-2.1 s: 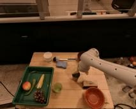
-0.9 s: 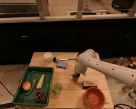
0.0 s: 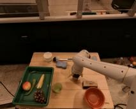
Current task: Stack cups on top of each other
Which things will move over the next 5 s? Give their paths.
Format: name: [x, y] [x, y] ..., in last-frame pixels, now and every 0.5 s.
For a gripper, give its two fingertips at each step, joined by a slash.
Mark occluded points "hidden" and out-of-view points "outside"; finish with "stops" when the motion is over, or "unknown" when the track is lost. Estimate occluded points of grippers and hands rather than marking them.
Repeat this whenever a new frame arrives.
small metal cup: [76, 76] [76, 76] [77, 76] [77, 76] [77, 75] [78, 75] [78, 75] [76, 76] [74, 78] [72, 79] [71, 80]
robot's right gripper: [80, 77]/[69, 78] [76, 78]/[72, 78] [74, 77]/[74, 77] [75, 77]/[74, 77] [75, 75]/[74, 76] [77, 75]/[76, 76] [78, 76]/[76, 76] [77, 77]/[76, 77] [76, 79]/[75, 79] [74, 81]/[73, 82] [71, 83]/[70, 84]

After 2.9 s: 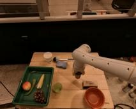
small metal cup: [78, 75] [76, 76] [74, 77] [73, 79] [71, 80] [69, 81] [67, 82] [66, 83] [64, 84] stops
robot's right gripper: [78, 76]/[76, 76] [77, 77]/[76, 77] [76, 78]/[75, 79] [75, 81]/[74, 81] [72, 83]/[71, 83] [69, 85]/[68, 85] [67, 85]/[66, 86] [65, 86]/[64, 87] [63, 87]/[62, 87] stops

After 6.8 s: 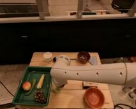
small metal cup: [61, 85] [59, 85] [58, 85] [56, 85] [56, 85] [57, 84] [58, 87] [57, 87] stops
robot's right gripper: [60, 87]/[59, 88] [58, 88]/[57, 88] [57, 88]/[56, 89] [56, 87]/[55, 88] [57, 86]/[53, 88] [61, 83]/[48, 91] [62, 83]/[47, 91] [62, 83]/[47, 91] [62, 83]/[47, 91] [63, 82]/[48, 90] [63, 82]/[48, 90]

